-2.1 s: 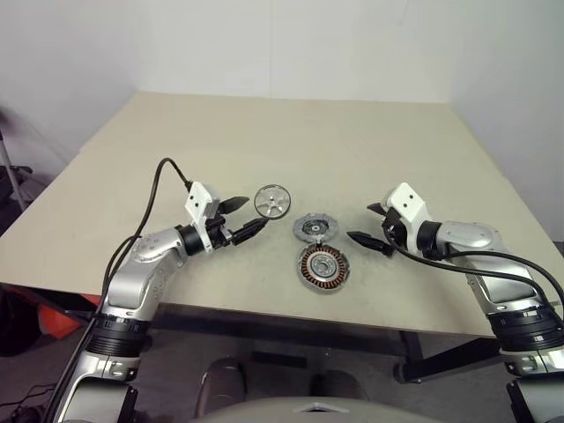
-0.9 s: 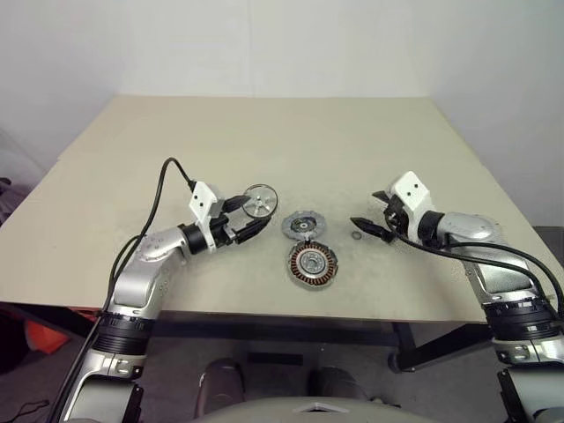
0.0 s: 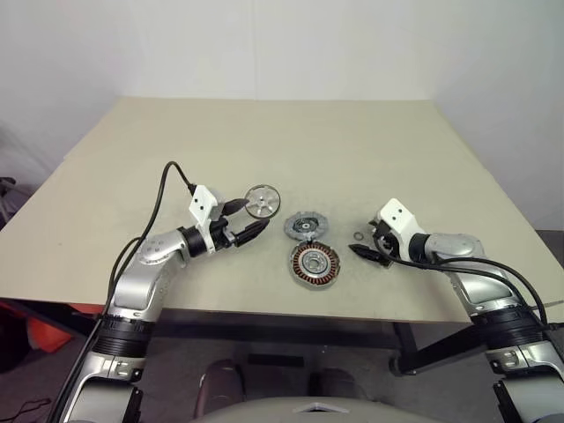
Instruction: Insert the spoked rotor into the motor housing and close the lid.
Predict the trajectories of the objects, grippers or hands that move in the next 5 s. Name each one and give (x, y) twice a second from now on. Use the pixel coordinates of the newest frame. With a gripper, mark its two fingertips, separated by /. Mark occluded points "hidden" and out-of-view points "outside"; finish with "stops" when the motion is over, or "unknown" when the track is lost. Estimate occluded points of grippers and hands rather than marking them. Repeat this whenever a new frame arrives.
small metal ring: (359, 236) (359, 236) (357, 233) (327, 204) (320, 201) stops
left gripper: (249, 201)/(270, 219) (248, 200)/(269, 219) (247, 192)/(268, 212) (247, 191)/(269, 212) (247, 192)/(269, 213) (248, 193)/(270, 213) (248, 193)/(270, 213) (244, 197)/(266, 218) (243, 197)/(265, 219) (240, 200)/(262, 221) (237, 203)/(259, 221)
right gripper: (368, 222)/(348, 246) (362, 229)/(350, 241) (358, 231)/(352, 236) (327, 201)/(322, 206) (330, 200)/(327, 212) (348, 215)/(352, 240) (330, 257)/(344, 282) (323, 258)/(338, 280) (315, 257)/(333, 278) (315, 256)/(331, 274) (319, 252)/(333, 268)

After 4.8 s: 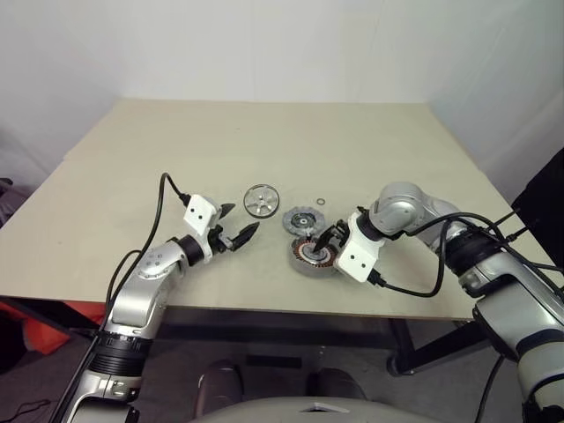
motor housing with copper coils: (315, 256) (326, 257) (337, 257) (346, 244) (354, 235) stops
grey motor lid: (304, 221) (318, 221) (331, 221) (347, 212) (359, 205) (359, 205) (359, 204) (363, 205) stops
right gripper: (314, 251)/(328, 267) (327, 253)/(340, 269) (340, 255)/(352, 271) (350, 241)/(361, 257) (356, 228)/(366, 245) (350, 205)/(354, 221) (343, 183)/(341, 197) (333, 162)/(323, 182) (328, 170)/(316, 197) (328, 181)/(319, 210) (324, 184)/(313, 211)

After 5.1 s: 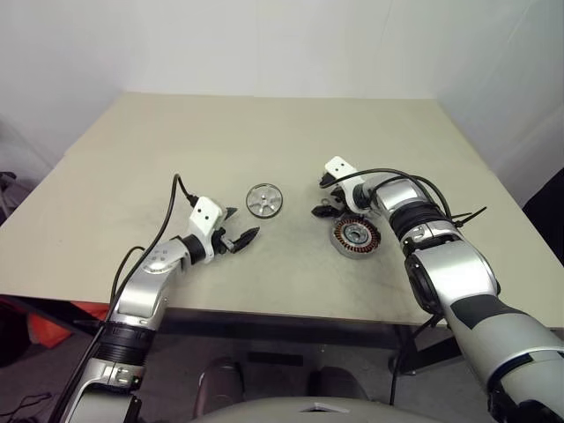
small metal ring: (325, 202) (324, 202) (322, 194) (335, 208) (348, 223) (356, 232) stops
right gripper: (323, 184)/(311, 211) (323, 199)/(317, 206) (321, 192)/(315, 197) (335, 206)/(329, 211) (349, 220)/(343, 225) (357, 228)/(352, 233) (359, 227)/(353, 233) (358, 224)/(351, 230) (361, 218)/(355, 223) (368, 224)/(362, 230) (363, 226)/(358, 232)

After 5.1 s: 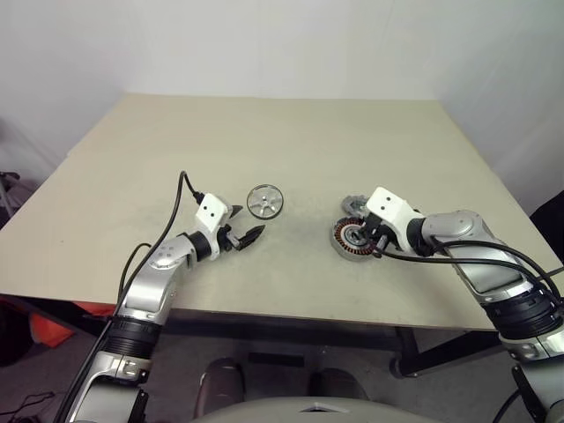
left gripper: (243, 206)/(265, 226) (243, 206)/(265, 226) (242, 206)/(264, 225) (241, 206)/(263, 225) (241, 206)/(263, 225) (238, 206)/(261, 225) (237, 206)/(259, 224) (238, 207)/(260, 225) (238, 205)/(261, 221) (248, 204)/(262, 206) (259, 204)/(267, 196)
right gripper: (361, 226)/(356, 232) (361, 225)/(355, 230) (360, 225)/(355, 231) (360, 225)/(355, 230) (356, 220)/(351, 225) (358, 228)/(353, 234) (358, 229)/(353, 234) (358, 229)/(353, 234) (359, 217)/(353, 222) (356, 201)/(350, 206) (355, 199)/(349, 205)

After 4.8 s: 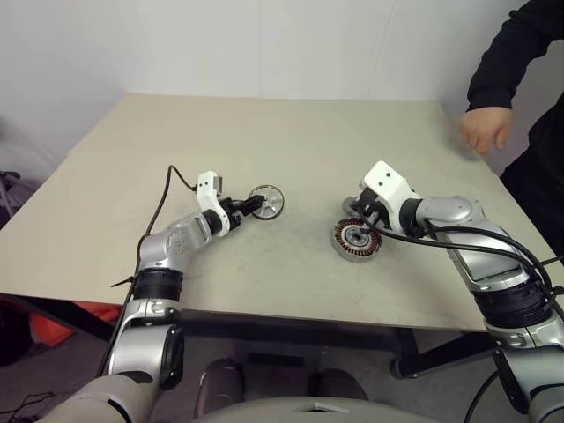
small metal ring: (356, 236) (359, 237) (361, 238) (364, 239) (366, 240) (367, 241) (367, 241) (368, 241) hidden hidden hidden
motor housing with copper coils: (356, 240) (359, 240) (361, 241) (364, 242) (365, 243) (366, 244) (366, 244) (367, 245) stops
grey motor lid: (364, 209) (367, 209) (369, 210) (372, 211) (374, 211) (375, 211) (375, 211) (376, 212) stops
spoked rotor: (266, 203) (270, 201) (273, 200) (277, 199) (280, 198) (295, 194) (337, 206) (354, 219) (360, 225) (364, 234) (358, 234)
left gripper: (257, 204)/(265, 197) (263, 203)/(270, 195) (268, 201)/(275, 193) (272, 199)/(279, 191) (272, 198)/(278, 193) (285, 190)/(290, 185) (328, 202)/(332, 197) (345, 214)/(349, 209) (351, 220)/(356, 214) (358, 226)/(364, 218) (345, 227)/(351, 220)
right gripper: (355, 201)/(349, 206) (354, 197)/(348, 202) (353, 193)/(347, 198) (350, 192)/(344, 197) (350, 192)/(344, 197) (418, 189)/(412, 194) (419, 229)/(412, 235) (423, 246)/(417, 252) (418, 251)/(411, 257) (412, 255)/(405, 261) (397, 233)/(390, 238)

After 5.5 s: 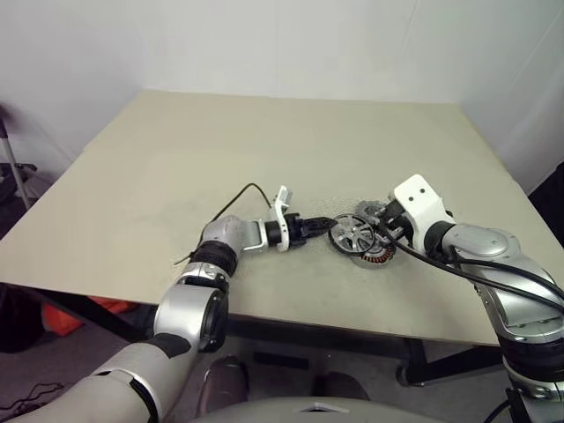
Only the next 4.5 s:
motor housing with copper coils: (371, 246) (371, 246) (369, 245) (369, 245) (369, 245) (371, 245) (370, 245) (366, 244) (362, 243) (358, 243)
spoked rotor: (352, 234) (350, 235) (347, 236) (346, 237) (347, 235) (347, 239) (344, 239) (328, 224) (312, 210) (295, 196)
left gripper: (332, 229)/(338, 222) (326, 231)/(331, 225) (323, 234)/(328, 229) (323, 234)/(328, 230) (322, 234)/(327, 229) (321, 234)/(326, 229) (319, 233)/(324, 229) (300, 229)/(305, 224) (269, 226)/(275, 221) (238, 223)/(245, 218)
right gripper: (382, 211)/(375, 216) (370, 222)/(363, 223) (356, 236)/(347, 231) (354, 238)/(346, 232) (357, 236)/(351, 231) (357, 234)/(351, 228) (354, 229)/(349, 223) (337, 213)/(332, 206) (318, 200)/(313, 193) (299, 187)/(295, 180)

